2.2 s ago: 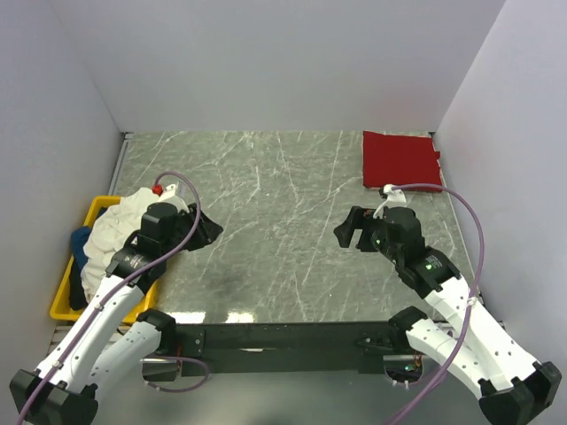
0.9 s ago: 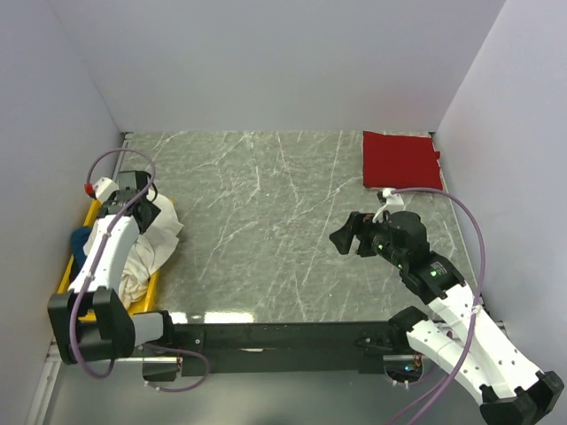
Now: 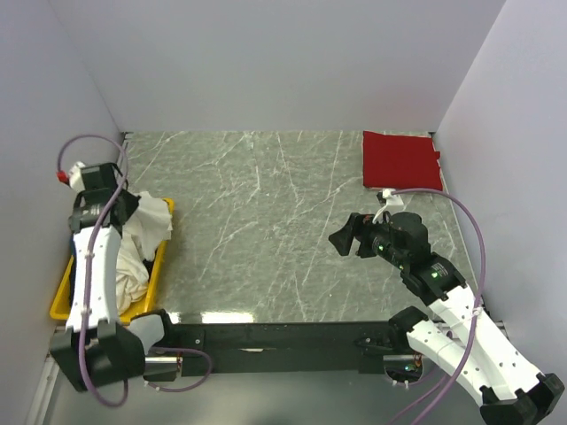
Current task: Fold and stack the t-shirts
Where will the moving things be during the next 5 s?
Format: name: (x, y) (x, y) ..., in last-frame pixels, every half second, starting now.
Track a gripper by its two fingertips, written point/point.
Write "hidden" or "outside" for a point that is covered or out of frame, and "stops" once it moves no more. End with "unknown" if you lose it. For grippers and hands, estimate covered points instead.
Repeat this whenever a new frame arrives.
white t-shirt: (128, 246) (146, 223) (203, 237) (253, 241) (274, 235) (270, 236) (268, 237) (276, 238) (291, 239) (301, 239) (300, 240)
robot's left gripper: (132, 205)/(132, 205) (168, 147)/(168, 147) (279, 179)/(279, 179) (346, 185)/(346, 185) (304, 185)/(315, 181) (212, 224)/(220, 215) (198, 233)/(206, 224) (207, 239)/(214, 231) (221, 270)/(229, 264) (215, 307)/(233, 294) (224, 310)/(241, 297)
robot's right gripper: (329, 236)/(353, 234) (329, 225)/(354, 222) (332, 215)/(357, 214) (326, 243)/(348, 245) (318, 249)/(338, 253) (296, 267)/(315, 270) (276, 274)/(282, 276) (328, 242)/(328, 242) (348, 243)/(348, 243) stops

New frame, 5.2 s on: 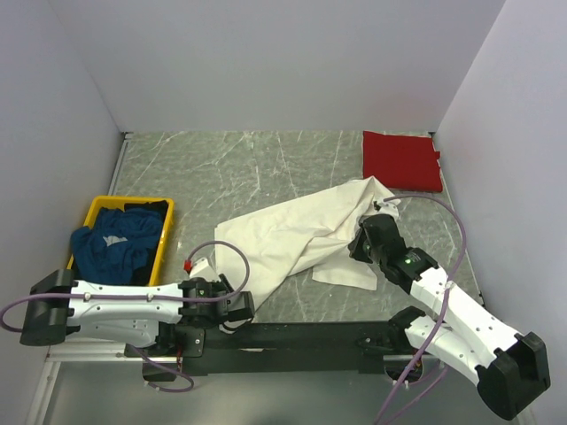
white t-shirt: (299, 241) (300, 240) (304, 233) (309, 227) (310, 227) (310, 228) (310, 228) (309, 220) (296, 227) (289, 229) (289, 230)
robot's left gripper: (229, 309)/(239, 302) (227, 312)/(227, 312) (213, 266)/(213, 266) (210, 223)/(210, 223) (201, 255)/(209, 245) (206, 267)/(213, 257) (208, 256)/(208, 256) (174, 212)/(174, 212) (161, 209)/(161, 209) (153, 207)/(153, 207) (157, 204)/(157, 204)
robot's right gripper: (350, 245)/(350, 245) (352, 244)/(352, 244) (360, 225)/(360, 225) (369, 212)/(369, 212) (370, 214)/(370, 214) (369, 215)/(369, 215) (368, 215)/(368, 215) (361, 227)/(361, 227) (333, 252)/(349, 256) (344, 256)/(358, 263) (338, 272)/(341, 274)

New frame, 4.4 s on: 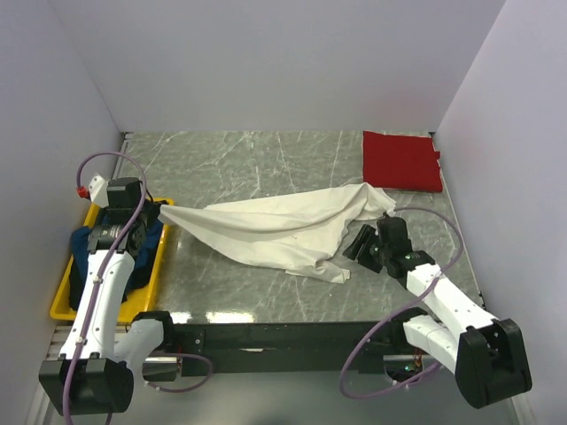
white t-shirt: (289, 229) (289, 229) (288, 231) (283, 233) (277, 234) (275, 200) (262, 167) (258, 176) (276, 170) (294, 131) (286, 170)
robot's left gripper: (153, 207)/(153, 207) (157, 204)/(157, 204) (159, 203)/(159, 203) (160, 201)/(160, 201) (161, 198)/(161, 198) (157, 162)/(157, 162) (119, 85)/(119, 85) (91, 110)/(91, 110) (162, 44)/(162, 44) (142, 27)/(142, 27) (169, 160)/(169, 160)
robot's right gripper: (343, 252)/(358, 260) (338, 270)/(345, 274) (332, 276)/(332, 276) (305, 308)/(305, 308) (260, 278)/(260, 278) (315, 155)/(315, 155) (412, 94)/(412, 94) (413, 132)/(413, 132) (400, 34)/(400, 34) outside (388, 167)/(388, 167)

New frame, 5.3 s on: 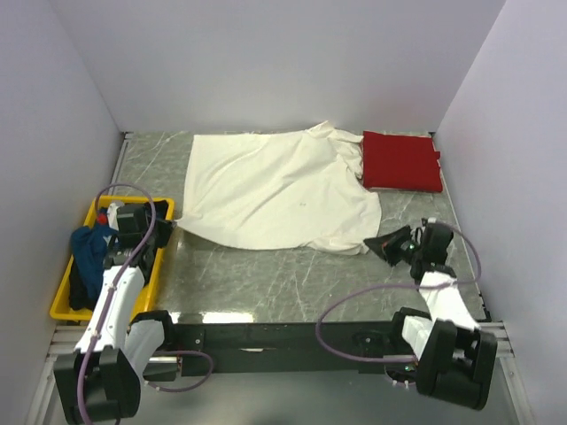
white t-shirt: (281, 191) (277, 196) (276, 198) (276, 199) (276, 199) (277, 200) (282, 205) stops
robot's left gripper: (173, 223)/(173, 223) (163, 231)/(163, 231) (162, 238)/(162, 238) (163, 238)/(163, 238) (163, 238)/(163, 238) (164, 241)/(164, 241) (183, 250)/(183, 250) (183, 255)/(183, 255) (184, 253)/(184, 253) (185, 254)/(185, 254) (182, 257)/(182, 257)
robot's right gripper: (365, 240)/(365, 240) (366, 267)/(366, 267) (369, 253)/(381, 269) (366, 243)/(376, 256) (368, 239)/(376, 249) (378, 242)/(378, 242) (388, 243)/(393, 250) (369, 253)/(384, 270) (370, 275)/(383, 291) (369, 294)/(373, 299) (377, 269)/(377, 269)

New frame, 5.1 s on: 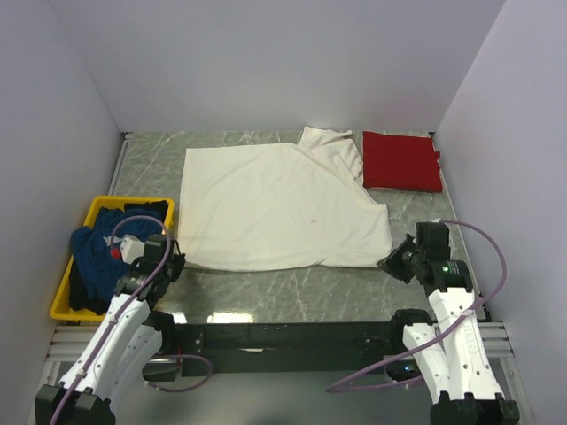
white t-shirt: (282, 205) (281, 202) (280, 197) (279, 192) (278, 189) stops
robot's left gripper: (181, 258)/(181, 258) (182, 239)/(182, 239) (185, 224)/(185, 224) (180, 220)/(180, 220) (178, 214)/(178, 214) (179, 207)/(179, 207) (176, 208)/(185, 192) (190, 207)/(200, 191) (193, 208)/(203, 192) stops
robot's right gripper: (378, 264)/(378, 264) (370, 231)/(370, 231) (358, 205)/(358, 205) (361, 185)/(361, 185) (360, 181)/(360, 181) (360, 180)/(360, 180) (352, 180)/(360, 186) (337, 204)/(346, 209) (331, 208)/(342, 212) (329, 203)/(330, 203) (316, 181)/(316, 181)

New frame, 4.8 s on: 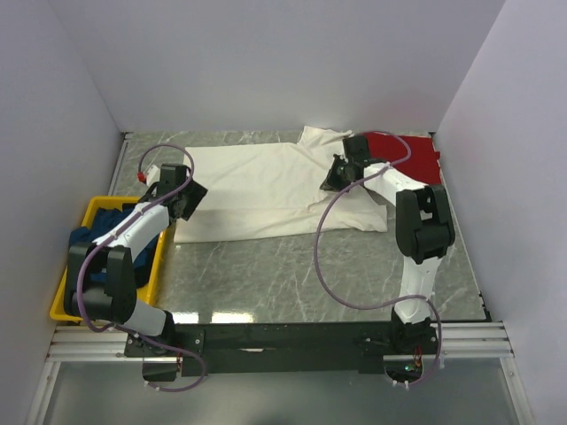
robot's left gripper: (195, 207)/(205, 192) (197, 210)/(207, 195) (198, 212)/(208, 197) (197, 225)/(208, 210) (198, 230)/(208, 215) (198, 231)/(209, 216) (199, 235)/(209, 221) (199, 232)/(209, 219) (197, 228)/(207, 214) (194, 232)/(204, 218) (191, 234)/(201, 219)
robot's right gripper: (322, 187)/(322, 187) (309, 180)/(309, 180) (302, 179)/(314, 182) (365, 202)/(374, 208) (369, 217)/(378, 223) (373, 218)/(382, 224) (382, 205)/(382, 205) (384, 205)/(386, 206) (385, 209)/(397, 215) (370, 227)/(381, 236) (377, 219)/(385, 229)

